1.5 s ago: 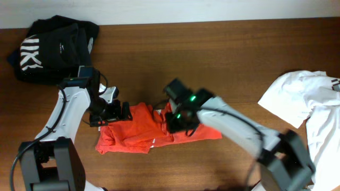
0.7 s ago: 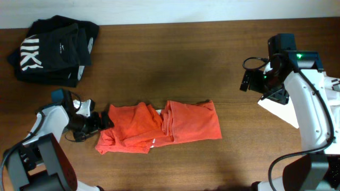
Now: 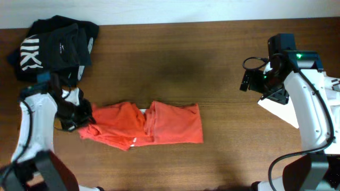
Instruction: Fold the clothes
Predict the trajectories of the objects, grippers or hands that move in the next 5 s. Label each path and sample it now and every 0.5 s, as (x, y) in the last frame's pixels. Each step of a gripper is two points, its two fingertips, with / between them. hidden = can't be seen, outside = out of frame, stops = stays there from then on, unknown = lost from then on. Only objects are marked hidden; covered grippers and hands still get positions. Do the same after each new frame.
red T-shirt with white lettering: (142, 125) (153, 126) (165, 127) (172, 128) (180, 130) (181, 131) (182, 131) (185, 132) (187, 134) (188, 137) (191, 140)
robot's left gripper: (95, 122)/(95, 122) (149, 114)/(149, 114) (175, 118)/(187, 120) (163, 111)/(177, 113) (189, 135)/(189, 135) (202, 147)/(211, 151) (187, 120)/(201, 125) (201, 126)/(201, 126) (210, 138)/(218, 141) (178, 133)/(191, 138) (193, 146)/(193, 146)

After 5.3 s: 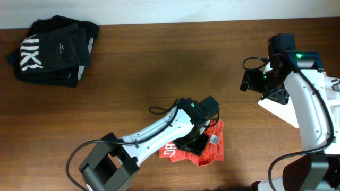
red T-shirt with white lettering: (193, 141) (195, 141) (195, 139) (195, 139) (195, 139) (195, 139) (161, 109) (87, 55) (64, 50) (48, 52) (44, 58)
robot's left gripper: (188, 152)/(198, 156) (197, 141)/(209, 147) (182, 131)/(199, 137) (113, 106)/(144, 106) (153, 134)/(172, 135) (167, 141)/(182, 142) (146, 116)/(147, 116) (74, 59)/(74, 59) (54, 41)/(55, 41) (14, 65)/(35, 53) (52, 45)/(52, 45)

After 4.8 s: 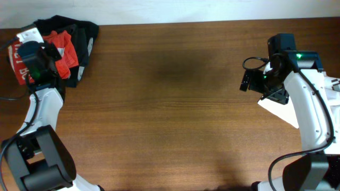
robot's left gripper: (32, 41)/(38, 39) (62, 39)/(62, 39) (30, 50)/(30, 50) (36, 7)/(41, 7) (60, 42)/(74, 39) (63, 75)/(93, 75) (76, 154)/(119, 166) (90, 119)/(122, 128) (80, 126)/(103, 117) (81, 124)/(108, 120) (81, 124)/(108, 120)

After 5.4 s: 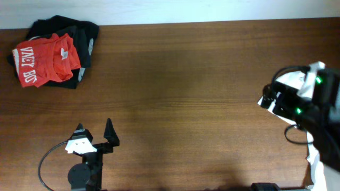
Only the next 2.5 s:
robot's right gripper: (264, 88)/(295, 99) (286, 122)/(321, 132) (249, 110)/(273, 112) (242, 111)/(269, 109) (235, 117)/(264, 112) (235, 117)/(264, 112)

